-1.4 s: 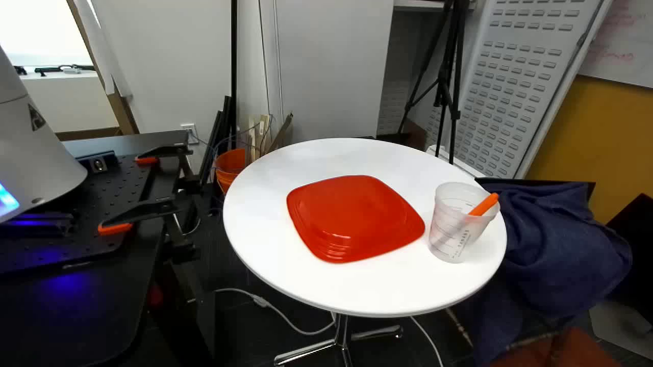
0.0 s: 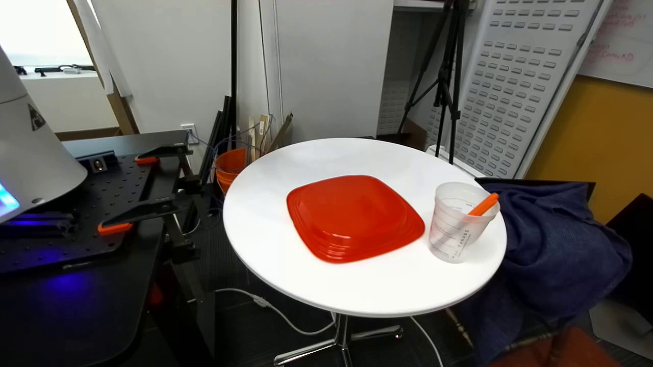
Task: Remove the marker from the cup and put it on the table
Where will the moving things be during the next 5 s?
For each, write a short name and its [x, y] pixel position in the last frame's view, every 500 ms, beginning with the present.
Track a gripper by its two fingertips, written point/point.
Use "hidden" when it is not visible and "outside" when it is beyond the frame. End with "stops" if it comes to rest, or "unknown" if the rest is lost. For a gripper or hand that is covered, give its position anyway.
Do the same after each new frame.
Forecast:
gripper: outside outside outside outside [417, 4]/[399, 12] [438, 57]/[417, 53] [444, 83]/[423, 75] [443, 96]/[423, 84] [459, 137]/[440, 116] [480, 158]/[449, 137] [494, 176]/[459, 153]

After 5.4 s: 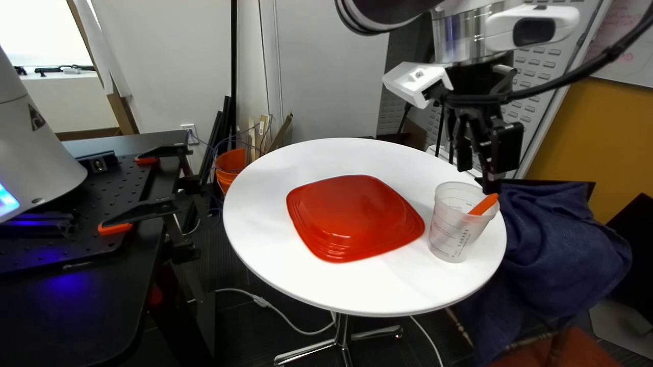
orange-capped marker: [466, 219] [466, 219] [466, 219] [466, 219] [467, 219] [466, 219] [465, 218] [460, 218] [455, 216] [461, 208] [465, 190]
gripper: [494, 191]/[466, 169] [490, 197]/[470, 180] [484, 201]/[465, 184] [483, 205]/[466, 188] [492, 208]/[475, 190] [492, 207]/[480, 196] [489, 205]/[483, 199] [485, 204]/[479, 198] [479, 199]/[473, 193] [491, 182]/[484, 177] [492, 162]/[485, 158]

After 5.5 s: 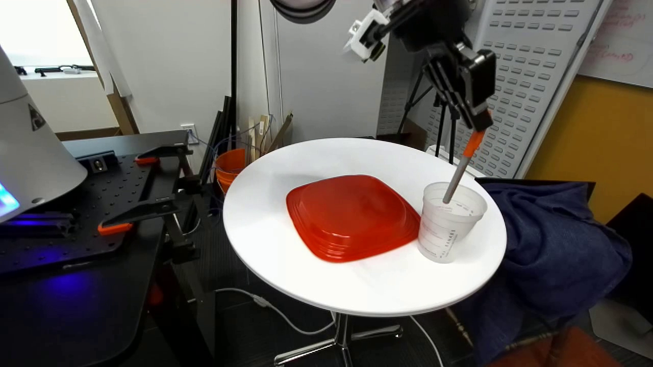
orange-capped marker: [462, 165] [455, 145] [448, 124] [440, 106] [421, 119] [396, 123] [375, 120] [363, 123] [357, 131] [362, 152] [365, 164]
gripper: [486, 125]/[478, 123] [495, 89]/[486, 89] [475, 73]/[468, 73] [450, 75]/[444, 75] [431, 92]/[426, 91] [406, 101]/[401, 100] [391, 100]/[387, 99] [381, 107]/[376, 105] [376, 118]/[372, 116] [383, 122]/[367, 111] [389, 120]/[367, 107]

